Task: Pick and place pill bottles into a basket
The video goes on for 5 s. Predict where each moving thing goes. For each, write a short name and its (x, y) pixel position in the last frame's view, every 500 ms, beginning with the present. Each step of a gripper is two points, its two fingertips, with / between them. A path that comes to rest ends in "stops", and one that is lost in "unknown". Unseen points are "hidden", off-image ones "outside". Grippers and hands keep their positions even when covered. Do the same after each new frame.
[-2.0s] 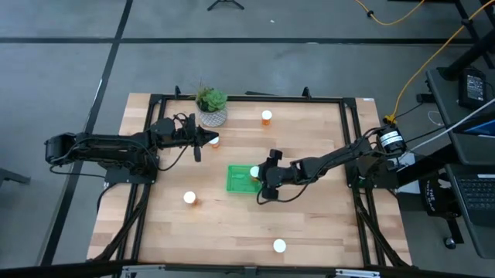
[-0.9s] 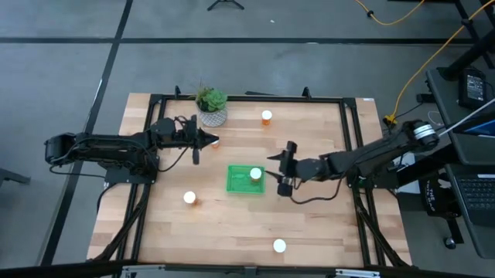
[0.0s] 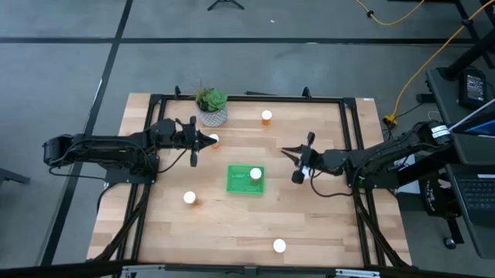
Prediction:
robot's left gripper: (217, 141)/(217, 141) (217, 141)/(217, 144) (213, 133)/(216, 143) (211, 130)/(215, 141) (205, 136)/(210, 145) (206, 139)/(210, 149) (209, 138)/(214, 147) (212, 138)/(216, 147) stops
robot's right gripper: (281, 150)/(282, 148) (282, 143)/(282, 142) (282, 140)/(283, 139) (284, 133)/(284, 132) stops

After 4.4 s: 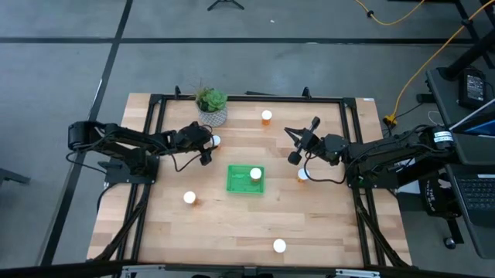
orange pill bottle with white cap: (216, 142) (216, 141) (216, 141) (218, 142) (222, 151) (230, 161) (236, 167) (241, 171) stops
robot's left gripper: (214, 137)/(218, 147) (214, 138)/(217, 146) (214, 138)/(218, 146) (218, 136)/(220, 146) (222, 144)/(222, 154) (228, 154)/(227, 165) (241, 163)/(240, 174) stops

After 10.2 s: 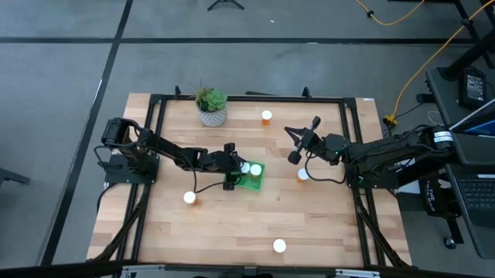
robot's left gripper: (246, 162)/(246, 173) (247, 162)/(247, 173) (248, 163)/(247, 175) (248, 163)/(247, 174) (248, 162)/(248, 173) (251, 162)/(251, 173) (237, 158)/(236, 170) (207, 164)/(206, 177) (190, 178)/(187, 190) (184, 185)/(181, 197) (183, 189)/(183, 201)

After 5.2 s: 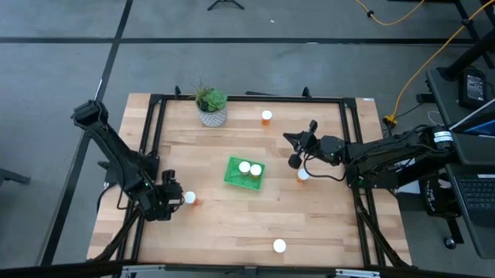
orange pill bottle with white cap: (191, 198) (191, 198) (192, 198) (192, 198) (195, 194) (198, 188) (207, 171) (221, 167) (228, 166) (231, 165) (232, 165)
robot's left gripper: (183, 192)/(182, 204) (187, 192)/(187, 204) (192, 190)/(192, 202) (192, 191)/(192, 203) (193, 192)/(192, 203) (198, 185)/(198, 196) (205, 162)/(207, 174) (219, 159)/(220, 171) (231, 160)/(231, 171) stops

